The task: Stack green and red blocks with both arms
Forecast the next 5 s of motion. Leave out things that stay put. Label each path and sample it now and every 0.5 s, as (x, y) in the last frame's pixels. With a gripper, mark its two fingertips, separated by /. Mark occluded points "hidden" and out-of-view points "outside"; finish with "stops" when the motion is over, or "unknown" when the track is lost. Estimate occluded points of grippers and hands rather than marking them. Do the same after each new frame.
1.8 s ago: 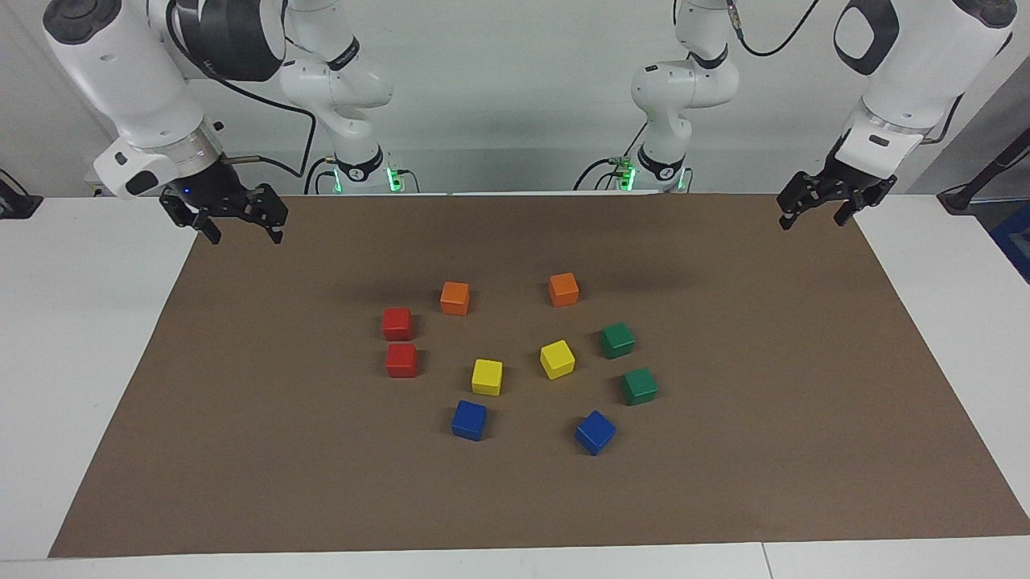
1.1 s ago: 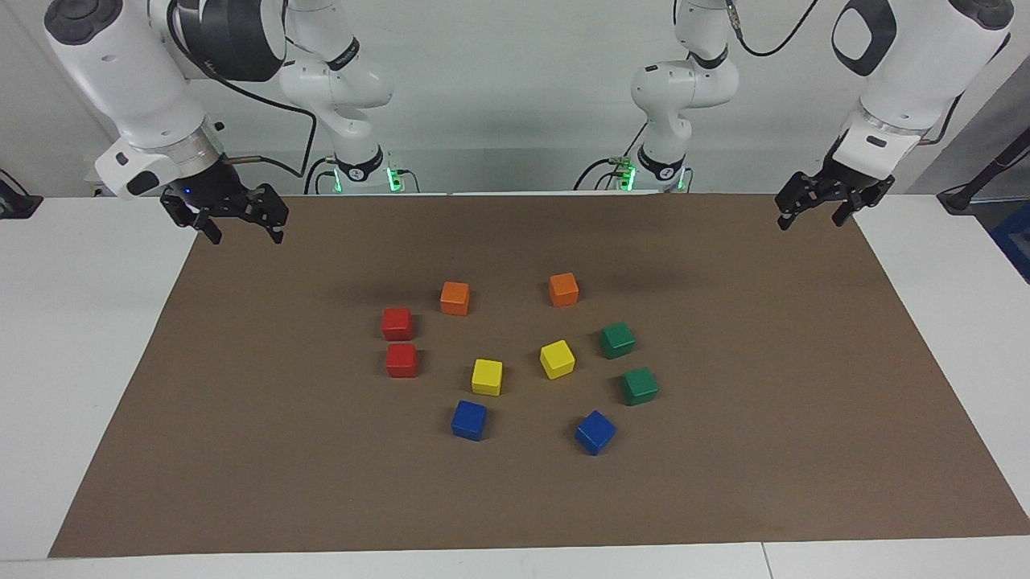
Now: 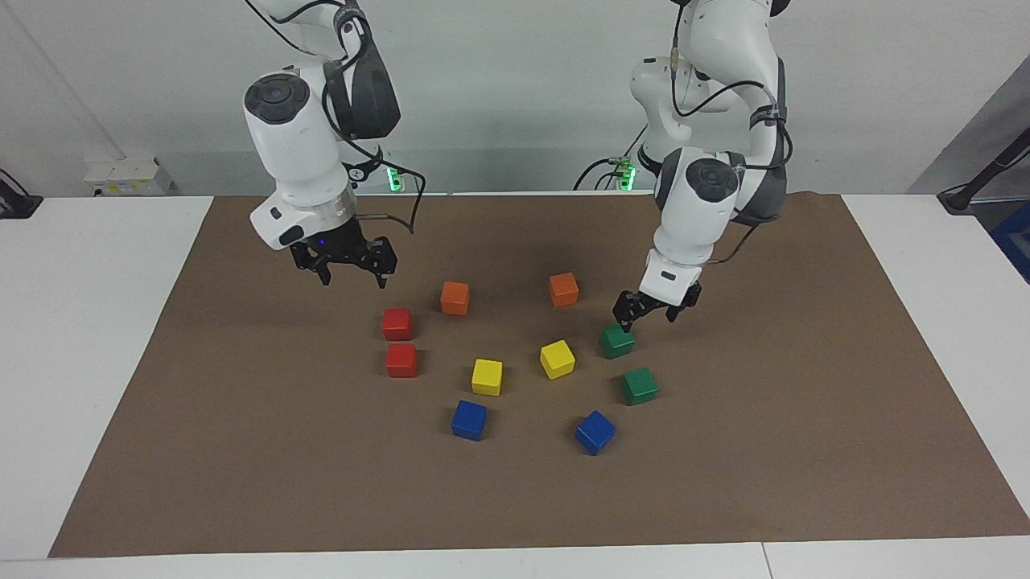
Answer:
red block: (396, 323) (396, 323) (396, 323) (396, 323) (396, 323) (396, 323) (396, 323) (373, 326) (274, 334) stops
green block: (616, 339) (616, 339) (616, 339) (616, 340) (623, 345) (729, 332) (813, 316) (811, 318) (802, 325) stops
robot's left gripper: (630, 328)/(671, 319) (606, 352)/(644, 339) (604, 354)/(639, 340) (601, 355)/(629, 344) (609, 357)/(630, 348) (726, 341)/(748, 334) (799, 322)/(821, 319) (790, 330)/(812, 327) (788, 332)/(812, 331) (804, 322)/(849, 323) (709, 343)/(753, 333)
robot's right gripper: (328, 281)/(379, 284) (357, 307)/(406, 310) (377, 327)/(422, 331) (378, 325)/(421, 329) (375, 317)/(418, 321) (376, 319)/(418, 323) (379, 321)/(417, 325) (370, 327)/(395, 330) (262, 333)/(289, 333) (247, 334)/(274, 333) (256, 338)/(283, 337)

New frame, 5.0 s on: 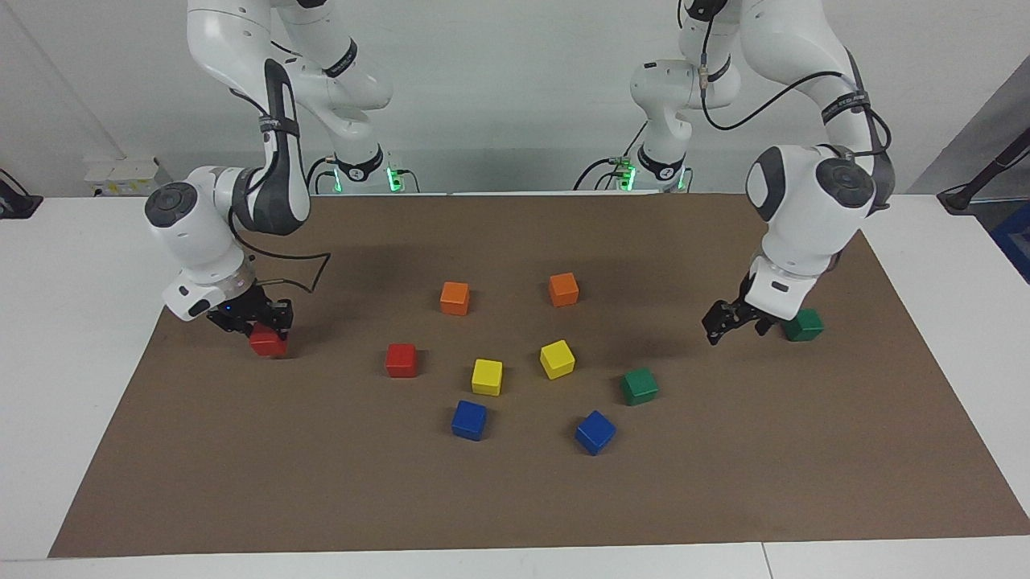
green block: (639, 386) (639, 386) (639, 386) (642, 386) (645, 386) (688, 376) (762, 347) (805, 319) (822, 306) stops
robot's left gripper: (710, 343)/(753, 333) (642, 379)/(684, 367) (634, 398)/(676, 387) (624, 399)/(662, 388) (631, 399)/(653, 392) (656, 398)/(678, 389) (763, 346)/(788, 341) (811, 309)/(837, 308) (804, 314)/(830, 313) stops
robot's right gripper: (256, 338)/(283, 337) (260, 340)/(287, 338) (262, 342)/(289, 341) (264, 344)/(290, 343) (257, 344)/(297, 341) (254, 345)/(300, 343) (291, 334)/(341, 339) (355, 343)/(401, 348) (371, 360)/(413, 365) (380, 361)/(421, 365) (385, 359)/(420, 361)

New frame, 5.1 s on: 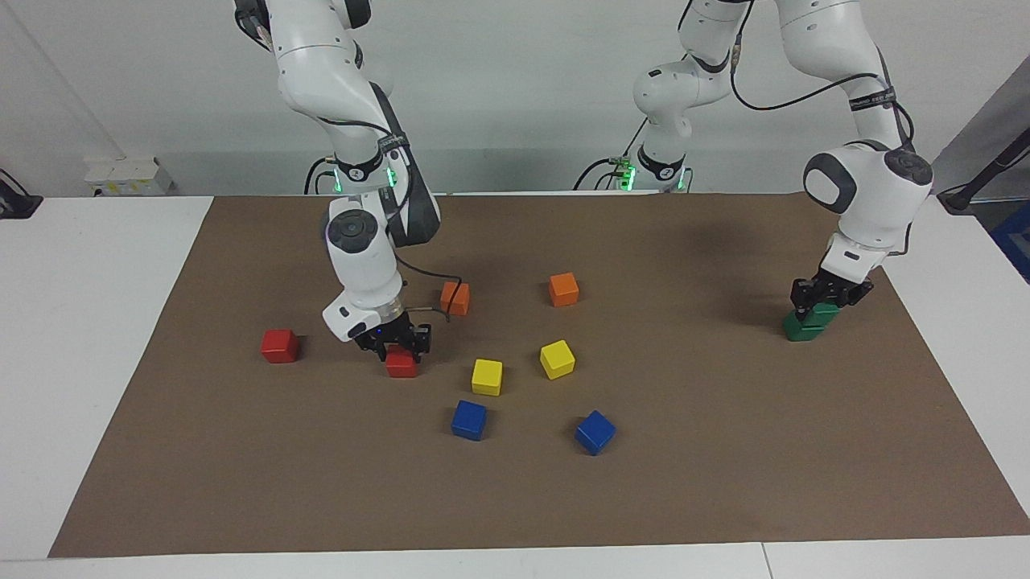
red block: (401, 360) (380, 363) (294, 341) (271, 334) stops
robot's left gripper: (803, 318)/(828, 317) (800, 321)/(825, 319) (800, 321)/(825, 320) (794, 318)/(836, 317) (809, 311)/(854, 311) (836, 287)/(884, 286) (818, 262)/(866, 259) (793, 246)/(841, 244) (789, 230)/(838, 227) (793, 229)/(841, 224) (797, 228)/(848, 224)
robot's right gripper: (385, 359)/(417, 361) (370, 362)/(396, 363) (284, 338)/(313, 337) (255, 325)/(283, 323) stops

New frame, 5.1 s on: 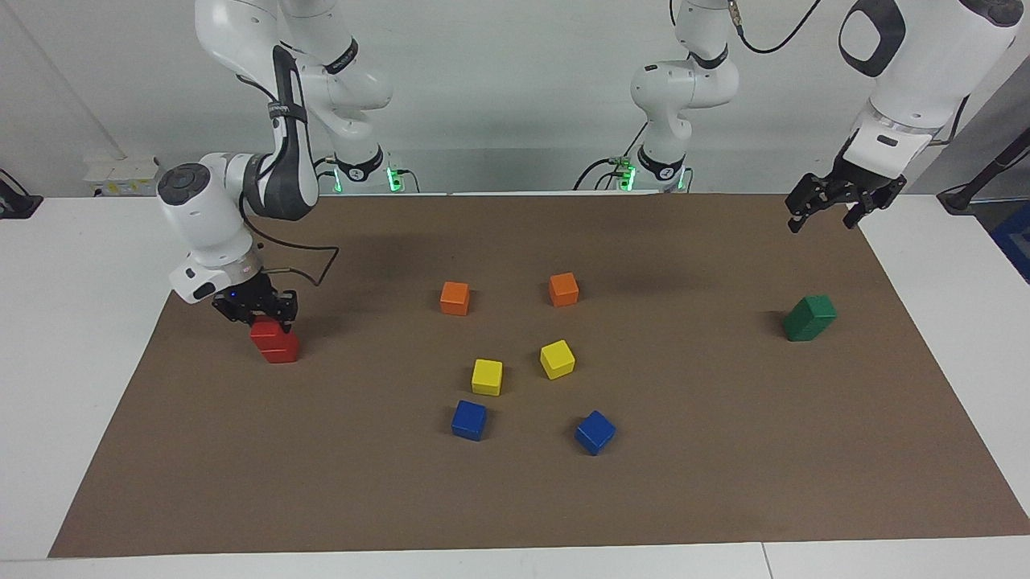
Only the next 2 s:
robot's right gripper: (259, 330)/(287, 330) (248, 327)/(294, 327) (234, 329)/(283, 329) (240, 261)/(296, 262) (220, 223)/(278, 223)

